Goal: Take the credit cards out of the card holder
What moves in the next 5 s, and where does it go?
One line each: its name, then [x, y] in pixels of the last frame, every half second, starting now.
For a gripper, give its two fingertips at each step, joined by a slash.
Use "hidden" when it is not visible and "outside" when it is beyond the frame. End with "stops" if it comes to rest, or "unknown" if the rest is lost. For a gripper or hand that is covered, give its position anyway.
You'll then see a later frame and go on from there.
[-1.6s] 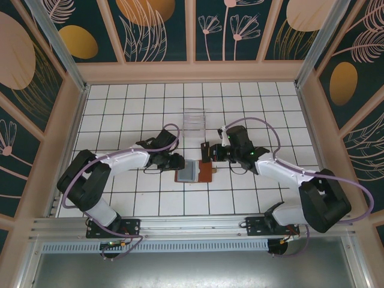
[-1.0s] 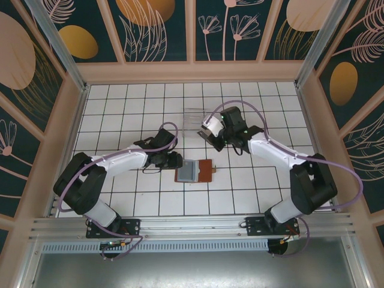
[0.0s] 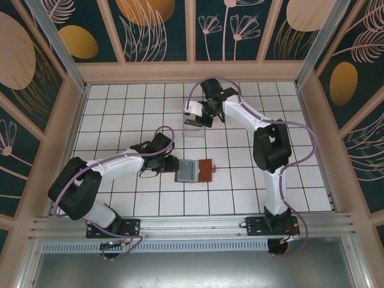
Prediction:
black credit card: [193, 123] [194, 126] [196, 128] [196, 127] [196, 126] [196, 130] stops
robot's left gripper: [172, 166]/[179, 165] [172, 166]/[179, 165] [172, 166]/[179, 165] [172, 166]/[179, 165] [172, 166]/[179, 165] [172, 166]/[179, 165] [172, 167]/[179, 166] [170, 162]/[177, 161] [160, 152]/[166, 151] [157, 146]/[164, 145] [158, 147]/[165, 145]
robot's right gripper: [193, 123]/[193, 123] [194, 130]/[194, 130] [196, 131]/[195, 128] [196, 125]/[194, 121] [194, 122]/[193, 119] [195, 130]/[194, 126] [195, 129]/[194, 124] [197, 125]/[199, 121] [188, 149]/[192, 147] [174, 172]/[180, 170] [173, 176]/[179, 174]

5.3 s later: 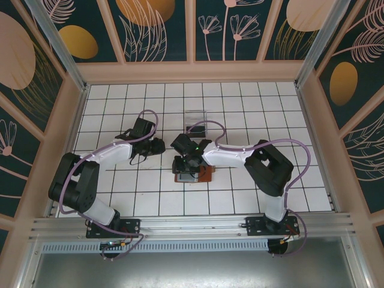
robot's left gripper: [158, 146]/[165, 145] [160, 145]/[166, 144] [163, 143]/[169, 141] [172, 144]/[178, 143] [177, 161]/[182, 160] [181, 164]/[185, 163] stops
robot's right gripper: [174, 176]/[181, 175] [180, 177]/[189, 174] [191, 177]/[201, 173] [202, 179]/[213, 175] [195, 172]/[200, 170] [190, 170]/[192, 170] [188, 171]/[190, 171] stops

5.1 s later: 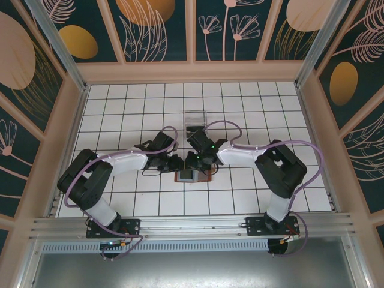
robot's right gripper: [185, 171]/[190, 170] [187, 171]/[191, 170] [184, 171]/[188, 170] [184, 171]/[188, 170] [186, 172]/[190, 172] [187, 171]/[190, 170] [188, 172]/[192, 171] [190, 172]/[192, 172] stops

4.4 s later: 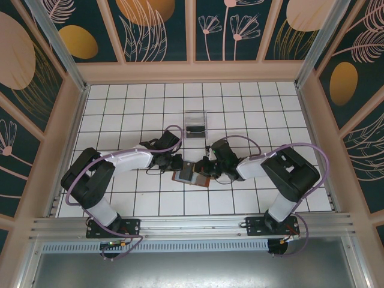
black credit card: [187, 171] [189, 171] [191, 171] [195, 170] [200, 166] [200, 165] [199, 167] [199, 166] [202, 159] [200, 141] [197, 129]
robot's right gripper: [192, 174]/[192, 174] [192, 174]/[194, 174] [192, 174]/[193, 175] [199, 171]/[199, 171] [202, 165]/[202, 165] [202, 164]/[202, 164] [200, 167]/[201, 167] [198, 168]/[199, 168] [201, 159]/[201, 159] [200, 141]/[200, 141] [200, 131]/[200, 130]

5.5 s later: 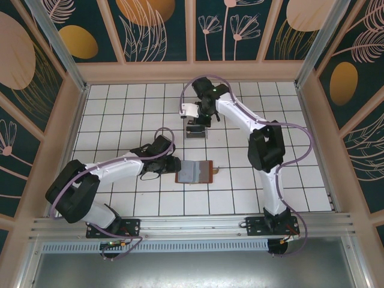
robot's left gripper: [173, 166]/[181, 165] [171, 167]/[179, 165] [171, 166]/[178, 164] [171, 166]/[178, 165] [173, 167]/[179, 166] [174, 170]/[178, 170] [170, 168]/[174, 168] [156, 160]/[161, 159] stops
robot's right gripper: [193, 125]/[193, 125] [192, 129]/[192, 129] [191, 131]/[190, 128] [191, 125]/[190, 121] [187, 125]/[188, 121] [185, 136]/[188, 133] [182, 162]/[185, 161] [174, 175]/[179, 174] [172, 176]/[178, 174] [176, 177]/[182, 175] [182, 176]/[190, 173]

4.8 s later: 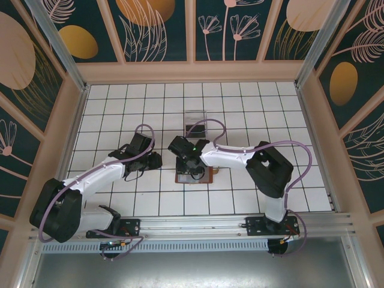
robot's left gripper: [157, 160]/[162, 159] [159, 162]/[163, 161] [161, 163]/[165, 162] [173, 167]/[178, 166] [181, 167]/[185, 167] stops
robot's right gripper: [179, 176]/[186, 174] [186, 176]/[194, 173] [194, 178]/[203, 175] [201, 178]/[210, 175] [202, 174]/[209, 173] [189, 171]/[193, 170] [187, 173]/[190, 173] [188, 174]/[191, 174] stops

